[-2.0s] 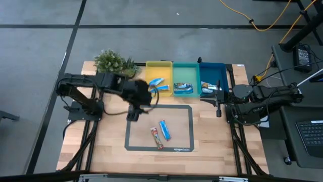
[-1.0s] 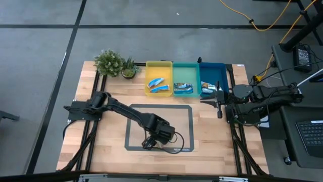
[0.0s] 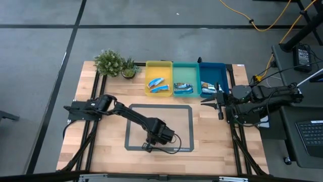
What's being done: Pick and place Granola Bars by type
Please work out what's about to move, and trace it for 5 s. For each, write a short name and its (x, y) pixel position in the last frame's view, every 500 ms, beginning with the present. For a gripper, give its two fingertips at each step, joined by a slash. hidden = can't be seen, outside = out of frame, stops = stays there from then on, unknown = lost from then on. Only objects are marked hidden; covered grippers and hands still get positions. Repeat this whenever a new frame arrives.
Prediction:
silver and red granola bar: hidden hidden hidden (152, 65) (156, 65) (159, 67) (160, 71) stops
robot's left gripper: (154, 140)/(153, 141) (156, 124)/(156, 125) (160, 96)/(160, 96) (155, 67)/(155, 67) (160, 63)/(160, 64) (161, 68)/(161, 69) (161, 71)/(161, 72) (161, 68)/(162, 72) (167, 78)/(166, 84) (168, 103)/(165, 109) (170, 119)/(165, 126)

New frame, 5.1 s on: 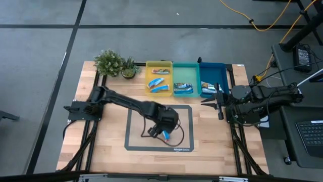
blue granola bar: (165, 130) (164, 130) (164, 129) (171, 108) (173, 67) (164, 70) (161, 73) stops
robot's left gripper: (169, 122)/(164, 129) (169, 128)/(164, 133) (165, 129)/(163, 132) (169, 109)/(169, 110) (173, 68)/(173, 69) (164, 71)/(164, 71) (161, 72)/(162, 73) (162, 64)/(165, 70) (155, 62)/(155, 63) (130, 88)/(130, 88) (121, 93)/(121, 93)
robot's right gripper: (201, 104)/(201, 103) (202, 105)/(202, 104) (202, 106)/(202, 104) (202, 106)/(202, 104) (202, 106)/(202, 104) (202, 99)/(202, 97) (202, 93)/(202, 92) (210, 91)/(211, 89) (210, 89)/(211, 87) stops

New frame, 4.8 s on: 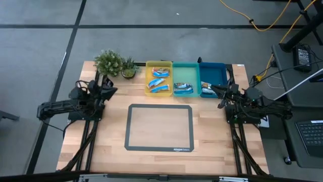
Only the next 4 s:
robot's left gripper: (117, 88)/(117, 88) (124, 101)/(124, 101) (126, 101)/(126, 101) (128, 99)/(128, 99) stops
robot's right gripper: (210, 87)/(211, 85) (209, 89)/(210, 88) (209, 89)/(210, 88) (209, 90)/(209, 88) (204, 96)/(204, 94) (202, 105)/(202, 104) stops

